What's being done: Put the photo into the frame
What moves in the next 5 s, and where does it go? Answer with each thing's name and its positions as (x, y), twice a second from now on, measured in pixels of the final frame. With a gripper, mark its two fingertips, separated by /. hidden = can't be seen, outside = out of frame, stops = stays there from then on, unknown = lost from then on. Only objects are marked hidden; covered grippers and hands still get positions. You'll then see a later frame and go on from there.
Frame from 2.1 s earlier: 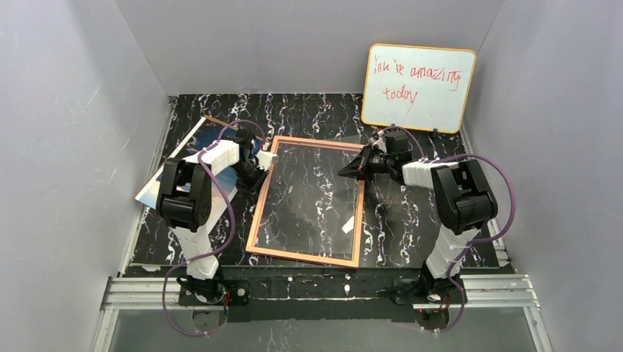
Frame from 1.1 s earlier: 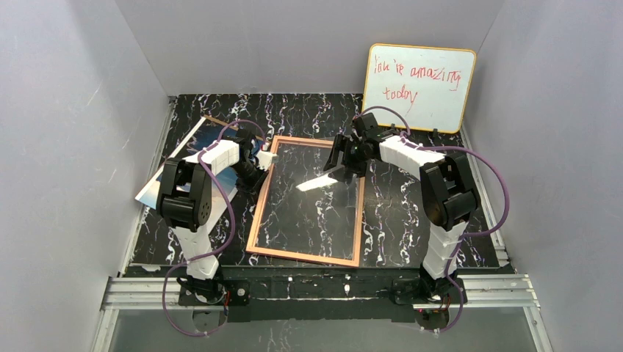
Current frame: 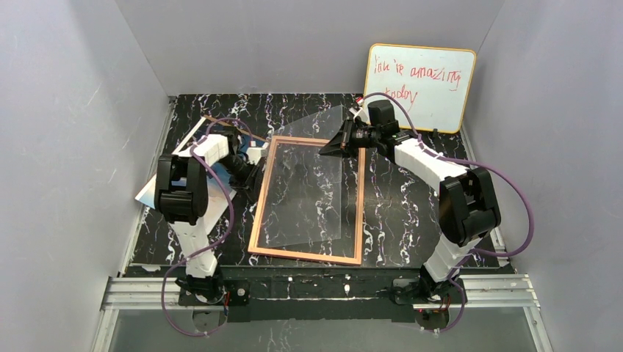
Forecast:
clear plastic sheet: (305, 181) (304, 179) (307, 180) (308, 184) (310, 189) (310, 190) (310, 190) (310, 187) (310, 189) (310, 194) (311, 195)
left gripper: (255, 200)/(250, 198) (240, 185)/(235, 183) (239, 188)/(235, 186) (239, 191)/(235, 189) (239, 193)/(235, 191) (250, 199)/(245, 197) (253, 200)/(248, 198) (254, 200)/(249, 198) (250, 199)/(245, 197) stops
right gripper: (318, 152)/(320, 155) (320, 147)/(322, 150) (327, 149)/(328, 152) (331, 155)/(332, 158) (335, 161)/(336, 164) (333, 162)/(335, 165) (333, 162)/(335, 165) (333, 159)/(335, 162) (332, 162)/(334, 165) (332, 168)/(334, 171) (333, 168)/(335, 171)

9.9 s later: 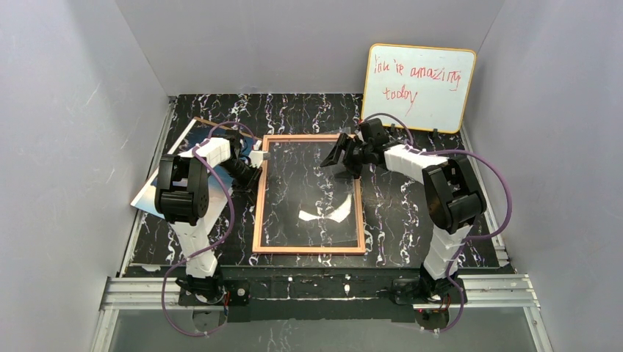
left gripper: (254, 192)/(250, 190) (254, 192)/(250, 190) (254, 192)/(250, 190) (254, 192)/(250, 190) (254, 192)/(250, 190) (254, 192)/(250, 190) (254, 192)/(250, 190) (254, 192)/(250, 190) (254, 191)/(250, 190) (258, 190)/(254, 188) (251, 165)/(247, 163)
right gripper: (320, 165)/(338, 175) (317, 165)/(340, 175) (322, 169)/(345, 177) (324, 169)/(345, 177) (325, 171)/(347, 178) (327, 173)/(349, 179) (327, 172)/(351, 178) (326, 172)/(352, 176) (324, 172)/(352, 174) (326, 164)/(351, 171) (301, 163)/(325, 171)

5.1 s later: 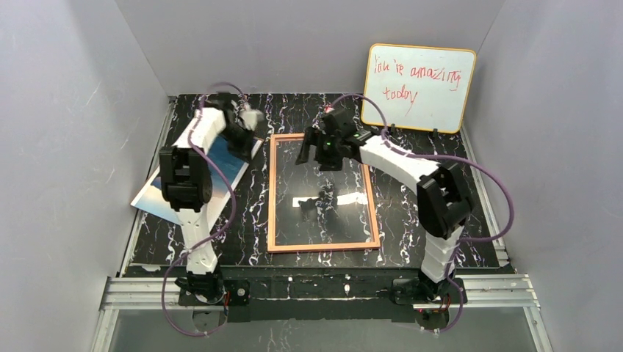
blue seascape photo: (199, 174) (199, 174) (199, 174) (199, 175) (200, 184) (202, 194) (205, 197) (205, 200) stops
brown backing board: (200, 172) (200, 172) (200, 172) (200, 173) (201, 182) (202, 192) (205, 195) (205, 198) stops
left gripper: (250, 161)/(245, 159) (180, 136)/(175, 137) (185, 140)/(180, 141) (188, 143)/(183, 144) (188, 150)/(183, 151) (188, 157)/(183, 158) (187, 159)/(182, 160) (187, 162)/(182, 163) stops
right gripper: (297, 163)/(321, 171) (243, 164)/(265, 172) (241, 173)/(262, 181) (239, 173)/(261, 182) (238, 172)/(261, 181) (240, 170)/(262, 179) (243, 167)/(265, 176) (245, 171)/(265, 179) (246, 176)/(266, 182) (242, 184)/(262, 191) (235, 194)/(257, 201)

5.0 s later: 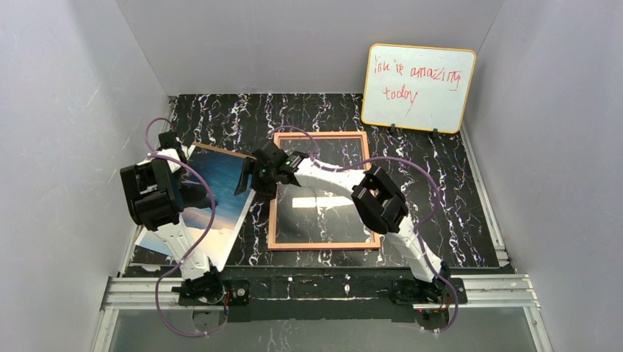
right gripper: (235, 194)/(257, 202) (228, 209)/(252, 214) (226, 214)/(249, 220) (226, 218)/(248, 223) (227, 219)/(246, 225) (230, 222)/(246, 227) (234, 224)/(246, 229) (237, 227)/(246, 231) (235, 223)/(242, 226) (226, 217)/(237, 220) (240, 229)/(248, 235)

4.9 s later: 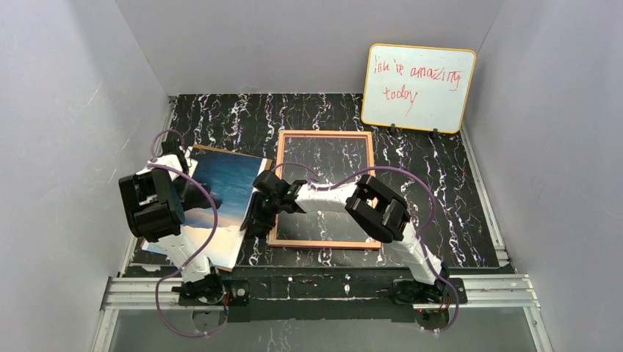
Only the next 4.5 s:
right gripper: (240, 229)/(248, 235) (240, 229)/(248, 234) (239, 228)/(247, 234) (237, 230)/(248, 236) (235, 232)/(248, 237) (232, 231)/(244, 236) (229, 230)/(240, 234) (230, 223)/(242, 227) (232, 216)/(243, 220) (236, 211)/(254, 215)

